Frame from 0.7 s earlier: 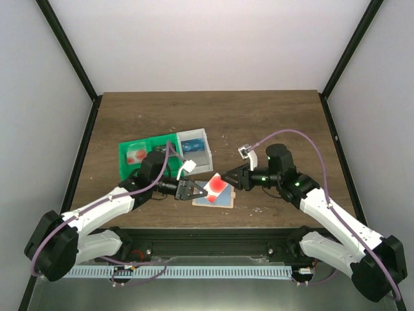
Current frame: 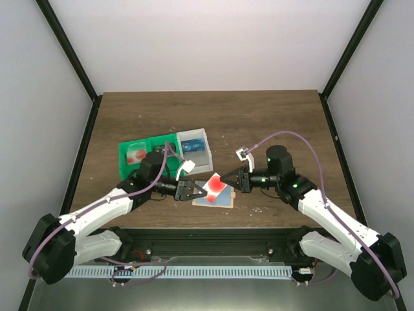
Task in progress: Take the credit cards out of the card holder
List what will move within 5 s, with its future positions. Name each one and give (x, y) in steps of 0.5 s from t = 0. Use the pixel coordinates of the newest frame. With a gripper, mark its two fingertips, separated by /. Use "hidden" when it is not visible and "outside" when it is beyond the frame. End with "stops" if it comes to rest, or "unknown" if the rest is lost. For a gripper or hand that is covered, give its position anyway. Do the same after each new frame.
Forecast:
white card with red circles: (215, 187) (212, 178) (209, 170) (204, 165) (188, 153) (159, 142) (137, 140) (132, 144) (135, 152) stops
robot's left gripper: (206, 193)/(207, 194) (192, 181)/(195, 180) (193, 174)/(193, 171) (195, 168)/(195, 168) (183, 159)/(183, 159) (151, 142)/(151, 142) (132, 143)/(132, 143) (128, 145)/(128, 145) (133, 151)/(133, 151) stops
robot's right gripper: (221, 179)/(221, 179) (221, 179)/(221, 179) (216, 164)/(216, 164) (215, 161)/(215, 162) (219, 170)/(222, 175) (228, 180)/(234, 184) (228, 185)/(237, 186) (228, 184)/(237, 182) stops

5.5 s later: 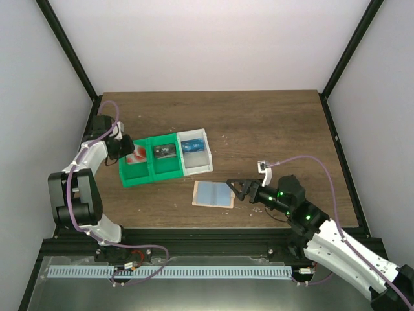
robot's left gripper: (130, 149)/(133, 147) (125, 140)/(131, 137) (154, 143)/(160, 141) (192, 180)/(198, 181) (200, 191)/(207, 191) (199, 193)/(207, 194) (203, 193)/(211, 194) (199, 193)/(209, 193) (197, 184)/(213, 186) (173, 146)/(195, 150) (160, 148)/(181, 153)
robot's right gripper: (227, 181)/(239, 181) (229, 180)/(242, 180) (228, 185)/(245, 188) (227, 192)/(234, 193) (227, 196)/(231, 197) (227, 199)/(231, 200) (227, 199)/(230, 200) (228, 199)/(231, 199) (227, 190)/(238, 191) (241, 159)/(261, 161) (256, 155)/(276, 157)

